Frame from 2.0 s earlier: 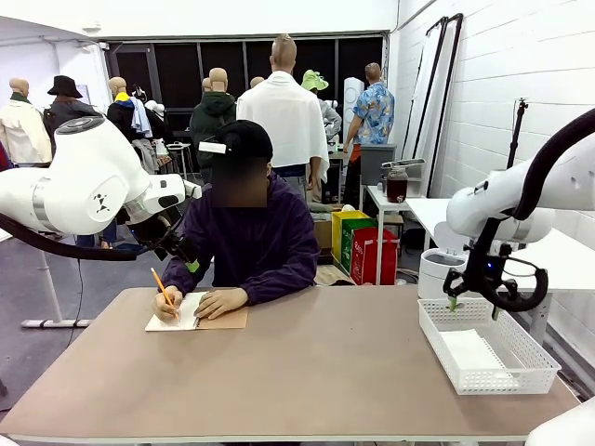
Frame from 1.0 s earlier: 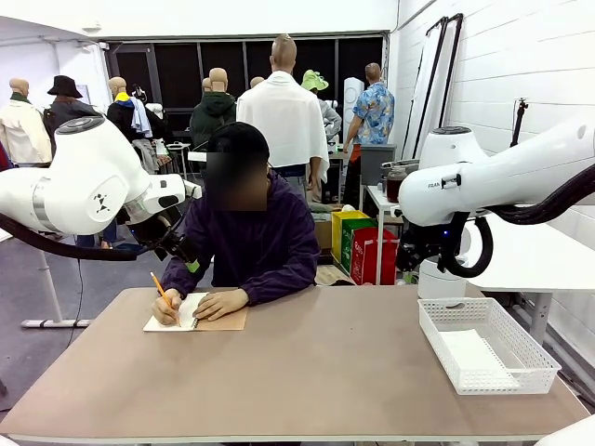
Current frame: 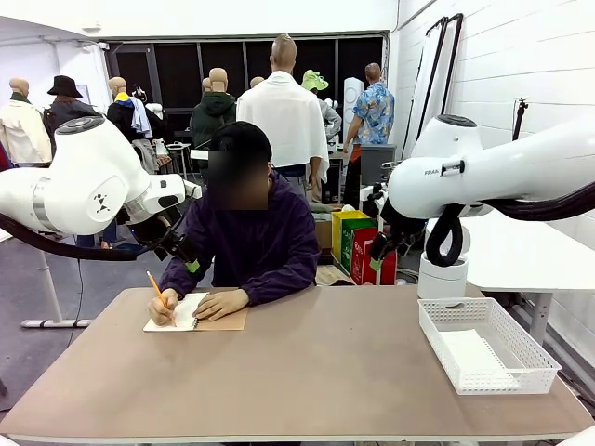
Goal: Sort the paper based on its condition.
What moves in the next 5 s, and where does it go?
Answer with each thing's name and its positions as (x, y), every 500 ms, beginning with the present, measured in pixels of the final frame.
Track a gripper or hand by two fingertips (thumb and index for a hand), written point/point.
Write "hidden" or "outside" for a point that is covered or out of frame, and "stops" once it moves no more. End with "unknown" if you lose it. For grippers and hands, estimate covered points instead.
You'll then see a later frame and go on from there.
orange pencil: (162, 298) (161, 297) (159, 297) (157, 297) (154, 297) (152, 297) (150, 297) (148, 297) (145, 297) (146, 295) (152, 289)
hand on the left: (171, 311)/(170, 318) (169, 310)/(168, 318) (167, 309)/(167, 318) (165, 309)/(163, 317) (162, 309)/(160, 317) (159, 309)/(157, 317) (157, 309)/(154, 317) (154, 309)/(151, 317) (152, 309)/(149, 317) (149, 307)/(146, 313) (149, 301)/(143, 305)
robot's right gripper: (400, 255)/(375, 266) (390, 252)/(369, 265) (380, 238)/(359, 251) (375, 237)/(354, 250) stops

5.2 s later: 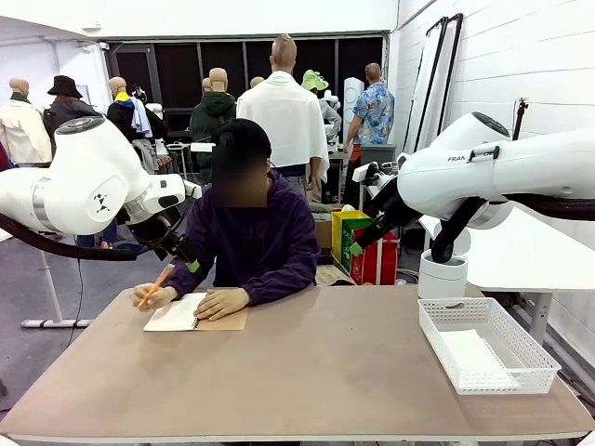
white notebook sheet: (176, 312) (176, 312) (176, 312) (175, 311) (179, 308) (186, 305) (192, 300) (200, 291) (210, 279) (224, 274) (238, 268)
orange pencil: (154, 287) (206, 271) (258, 300) (268, 307) stops
hand on the left: (149, 298)/(141, 301) (206, 273)/(208, 269) (192, 313)/(185, 321) (189, 319)/(182, 327) (193, 318)/(186, 325) (200, 316)/(191, 325) (213, 305)/(204, 314) (229, 290)/(221, 296) (237, 276)/(232, 281) (230, 264)/(228, 270) (224, 253)/(224, 258)
hand on the right: (204, 297)/(194, 314) (218, 267)/(218, 273) (258, 289)/(259, 296) (245, 291)/(251, 298) (222, 298)/(225, 309) (215, 304)/(213, 317) (217, 304)/(212, 318) (218, 303)/(211, 318) (220, 298)/(212, 313) (226, 272)/(217, 289) (232, 246)/(222, 265)

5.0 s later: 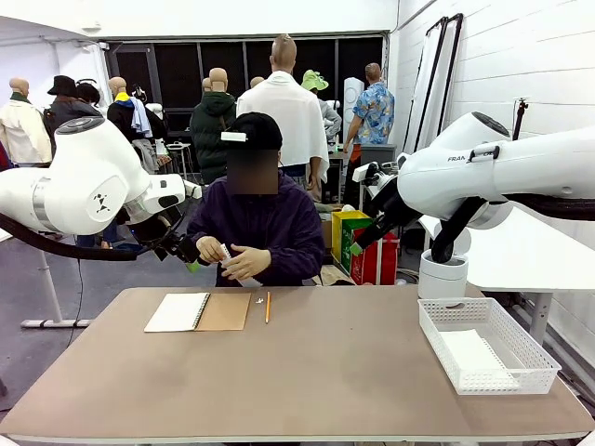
white notebook sheet: (238, 268) (243, 263) (246, 261) (247, 261) (247, 260) (243, 256) (240, 253) (239, 254) stops
hand on the left: (224, 253)/(224, 258) (227, 256)/(228, 262) (233, 255)/(234, 261) (241, 250)/(241, 258) (244, 247)/(244, 255) (241, 245)/(241, 255) (237, 243)/(237, 255) (237, 245)/(241, 255) (241, 240)/(244, 251) (236, 240)/(235, 252) (232, 230)/(225, 241)
hand on the right: (232, 246)/(222, 265) (249, 264)/(247, 273) (257, 266)/(255, 272) (258, 258)/(252, 265) (257, 251)/(247, 259) (250, 244)/(238, 255) (244, 237)/(229, 252) (245, 239)/(236, 243) (242, 239)/(230, 248) (238, 239)/(220, 249) (236, 240)/(218, 247)

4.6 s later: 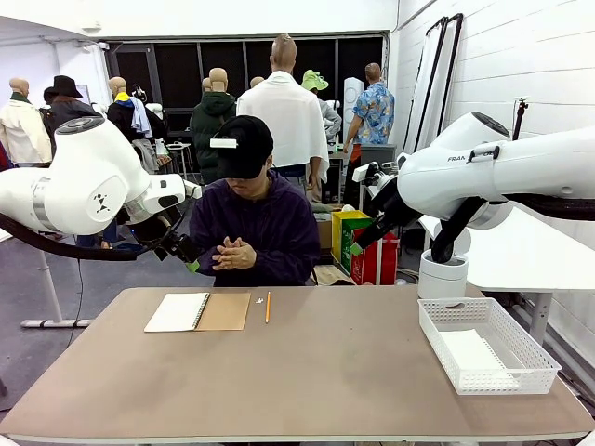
white notebook sheet: (235, 256) (235, 255) (283, 301) (299, 344) (298, 343) (290, 338) stops
orange pencil: (268, 308) (268, 308) (268, 308) (268, 308) (268, 308) (268, 308) (267, 305) (237, 273) (213, 283) (190, 292) (171, 300)
hand on the left: (234, 242)/(232, 254) (232, 228)/(223, 238) (220, 257)/(213, 271) (231, 269)/(223, 281) (230, 268)/(223, 278) (226, 267)/(220, 276) (232, 270)/(229, 278) (236, 273)/(233, 282) (218, 286)/(215, 295) (199, 300)/(197, 308) (184, 311)/(182, 319)
hand on the right: (238, 240)/(218, 248) (235, 240)/(218, 247) (271, 293)/(275, 305) (268, 306)/(294, 314) (269, 282)/(279, 293) (261, 285)/(276, 295) (269, 291)/(275, 296) (246, 266)/(246, 273) (231, 278)/(228, 288) (217, 290)/(209, 304) (204, 299)/(194, 316)
robot's right gripper: (375, 237)/(354, 250) (375, 237)/(354, 250) (375, 237)/(354, 250) (375, 237)/(354, 250) (375, 237)/(354, 250) (375, 237)/(354, 250) (367, 244)/(348, 260) (344, 271)/(327, 288) (338, 277)/(323, 294) (337, 278)/(322, 295) (320, 295)/(306, 311)

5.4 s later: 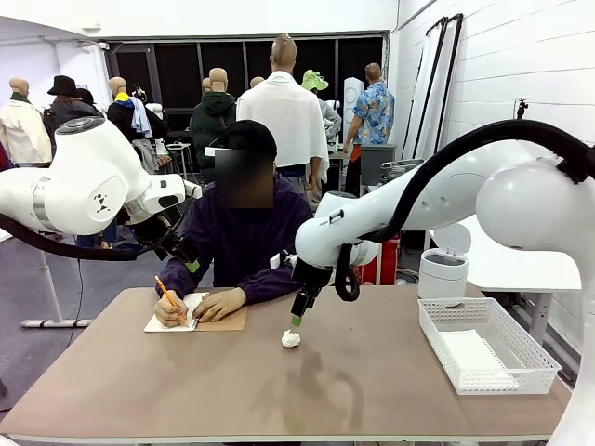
white notebook sheet: (291, 339) (291, 339) (291, 339) (291, 339) (291, 339) (298, 327) (321, 294) (368, 256) (377, 253) (395, 248) (429, 240)
orange pencil: (171, 301) (171, 300) (168, 299) (166, 299) (163, 301) (160, 300) (156, 300) (155, 299) stops
hand on the left: (184, 312)/(182, 321) (183, 312)/(181, 320) (181, 311)/(178, 319) (178, 311)/(175, 319) (175, 312)/(172, 320) (173, 312)/(170, 320) (170, 312)/(167, 320) (168, 311)/(165, 320) (167, 311)/(163, 320) (165, 311)/(161, 319) (162, 310)/(158, 319)
robot's right gripper: (309, 306)/(295, 321) (301, 318)/(289, 333) (299, 323)/(288, 338) (298, 328)/(287, 343) (295, 334)/(289, 343) (293, 334)/(291, 337) (325, 286)/(324, 287) (376, 252)/(374, 253) (376, 253)/(374, 254) (396, 248)/(394, 249) (433, 235)/(430, 236)

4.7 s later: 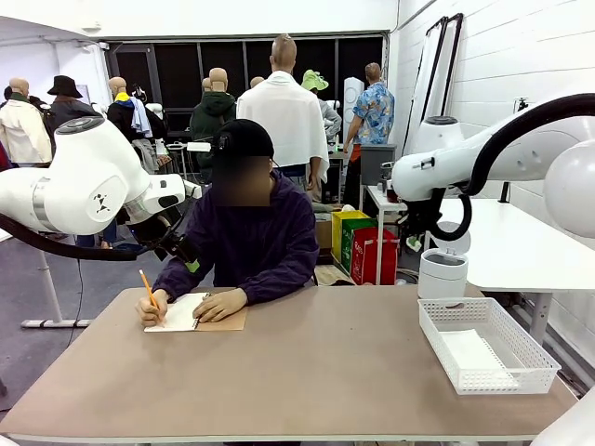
white notebook sheet: (414, 243) (440, 238) (450, 248) hidden hidden hidden hidden hidden hidden hidden hidden
orange pencil: (152, 298) (151, 297) (150, 297) (148, 294) (147, 291) (145, 288) (197, 289) (223, 280) (265, 308) stops
hand on the left: (163, 310)/(159, 319) (161, 310)/(157, 319) (159, 310)/(155, 319) (156, 306)/(152, 314) (152, 302)/(148, 309) (149, 298)/(144, 305) (192, 291)/(184, 294) (174, 308)/(161, 317) (190, 321)/(183, 329) stops
hand on the right: (204, 299)/(193, 316) (204, 299)/(193, 316) (204, 299)/(193, 316) (204, 299)/(194, 316) (204, 299)/(194, 316) (205, 299)/(194, 316) (205, 284)/(207, 291) (225, 272)/(227, 280) (263, 292)/(268, 300) (231, 299)/(230, 310) (212, 308)/(207, 321)
robot's right gripper: (414, 243)/(411, 244) (439, 235)/(436, 236) (447, 239)/(444, 239) (445, 248)/(442, 248) (450, 250)/(442, 251) (457, 248)/(434, 251) (459, 245)/(430, 247) (460, 245)/(431, 247) (459, 244)/(430, 247) (428, 232)/(401, 235) (395, 245)/(370, 252)

